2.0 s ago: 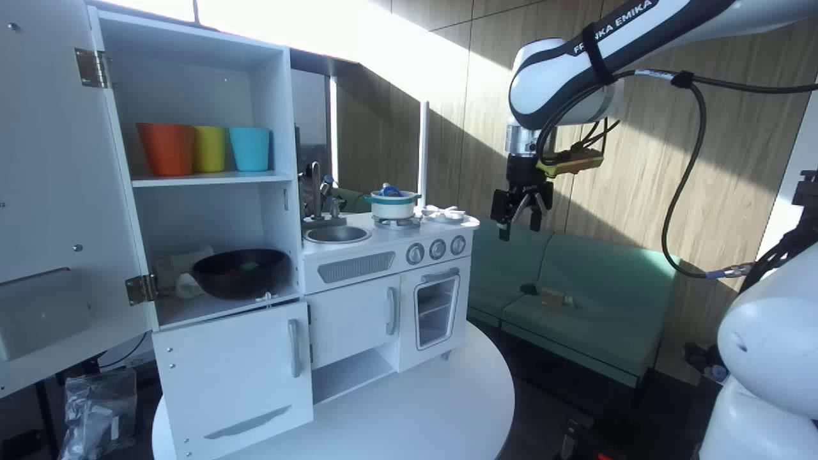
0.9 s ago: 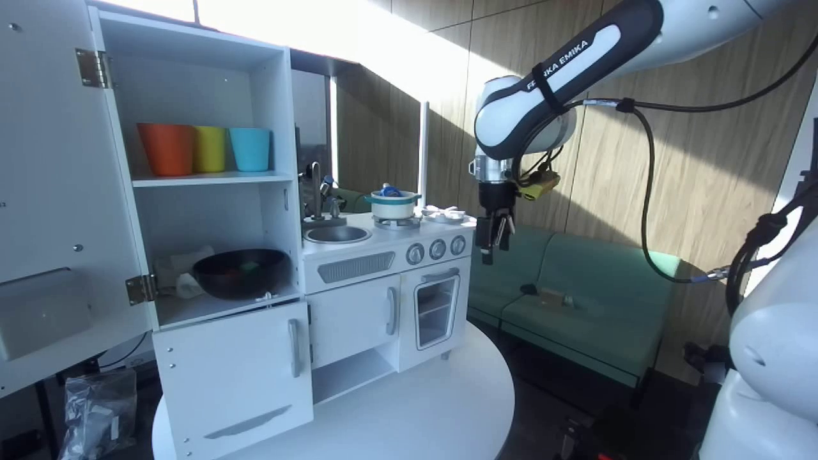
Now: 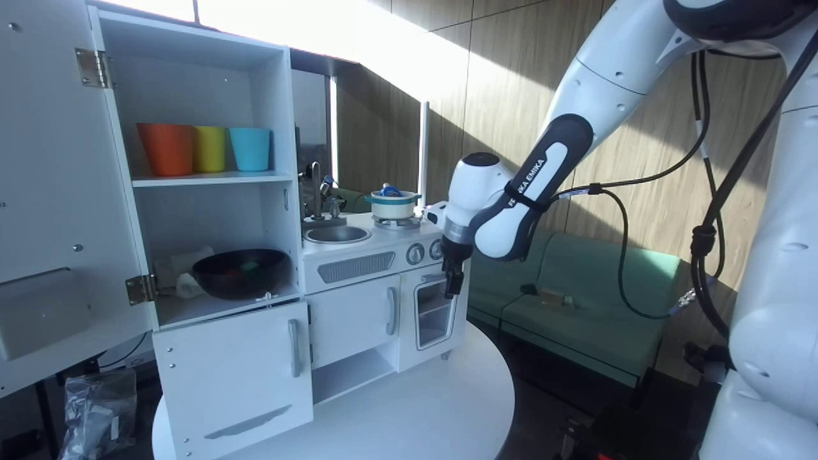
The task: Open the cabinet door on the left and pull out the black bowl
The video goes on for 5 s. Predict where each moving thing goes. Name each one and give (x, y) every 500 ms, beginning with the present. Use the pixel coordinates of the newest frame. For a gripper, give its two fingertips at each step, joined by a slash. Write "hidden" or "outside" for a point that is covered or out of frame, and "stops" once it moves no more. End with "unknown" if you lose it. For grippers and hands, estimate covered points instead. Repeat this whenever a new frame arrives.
white cabinet door with window: (433, 313) (433, 313) (433, 313) (433, 313) (435, 314) (439, 317) (443, 319) (454, 320) (467, 321) (481, 322) (480, 323)
gripper: (444, 271)/(448, 296) (441, 274)/(449, 300) (441, 267)/(450, 293) (439, 270)/(451, 296) (432, 272)/(444, 299) (431, 276)/(445, 302) (440, 283)/(456, 308) (468, 285)/(480, 311) (507, 268)/(509, 295) (510, 238)/(504, 267) (468, 279)/(469, 308)

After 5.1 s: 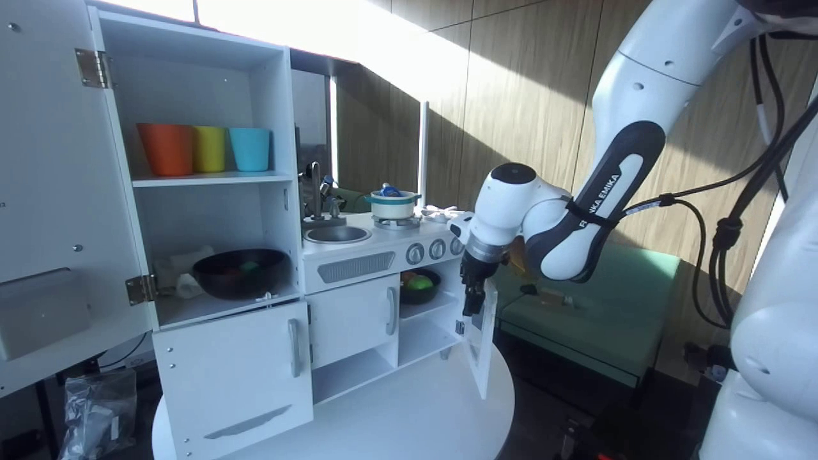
white cabinet door with window: (479, 323) (477, 324) (487, 320) (498, 315) (507, 310) (507, 310) (506, 312) (506, 313) (505, 315) (502, 317) (497, 319)
gripper: (465, 284)/(466, 313) (466, 298)/(462, 323) (493, 295)/(482, 316) (484, 318)/(472, 336) (475, 333)/(463, 351) (458, 362)/(438, 372) (466, 354)/(442, 348) (458, 327)/(436, 309) (446, 304)/(430, 278) (436, 304)/(424, 277) (430, 319)/(418, 292)

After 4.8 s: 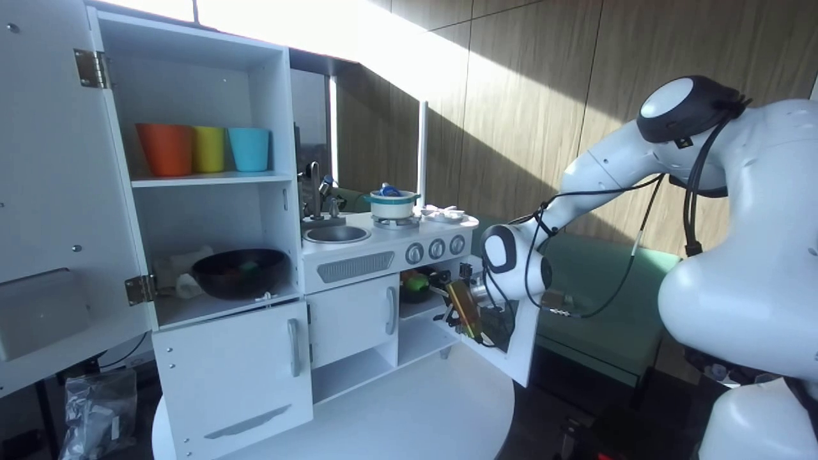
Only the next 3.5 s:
gripper: (435, 317)/(422, 290) (431, 319)/(418, 293) (440, 326)/(425, 302) (433, 327)/(415, 305) (447, 334)/(424, 314) (447, 337)/(420, 330) (436, 320)/(412, 325) unknown

